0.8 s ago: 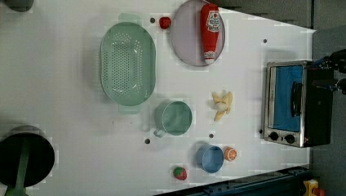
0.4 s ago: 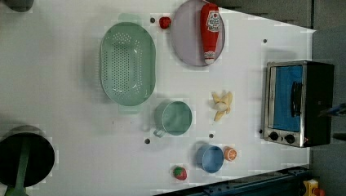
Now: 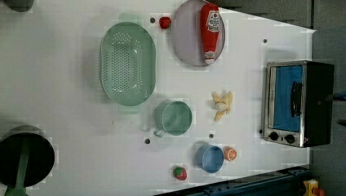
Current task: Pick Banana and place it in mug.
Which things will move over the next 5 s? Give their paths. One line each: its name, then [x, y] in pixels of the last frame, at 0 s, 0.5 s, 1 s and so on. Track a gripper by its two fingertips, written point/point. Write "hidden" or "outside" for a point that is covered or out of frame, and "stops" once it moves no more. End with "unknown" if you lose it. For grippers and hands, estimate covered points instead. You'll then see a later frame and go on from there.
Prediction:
peeled toy banana: [222, 105] [222, 105] [222, 105] [221, 104] [226, 105] [255, 101] [287, 96] [244, 112] [201, 121] [185, 122] [177, 117]
black robot gripper: [324, 99]/[339, 125] [249, 98]/[265, 114] [217, 106]/[232, 117] [215, 105]/[226, 111] [219, 106]/[229, 109] [248, 104]/[258, 109] [279, 99]/[290, 107] [235, 116]/[246, 123] [191, 124]/[202, 130] [175, 121]/[187, 127] [178, 109]/[196, 128]

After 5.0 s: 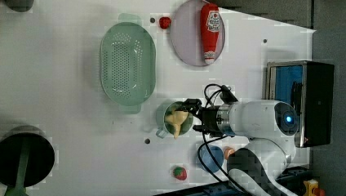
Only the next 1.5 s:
black robot gripper: [175, 109]/[193, 128] [215, 102]/[234, 122] [284, 92]/[297, 118] [324, 93]/[333, 119]

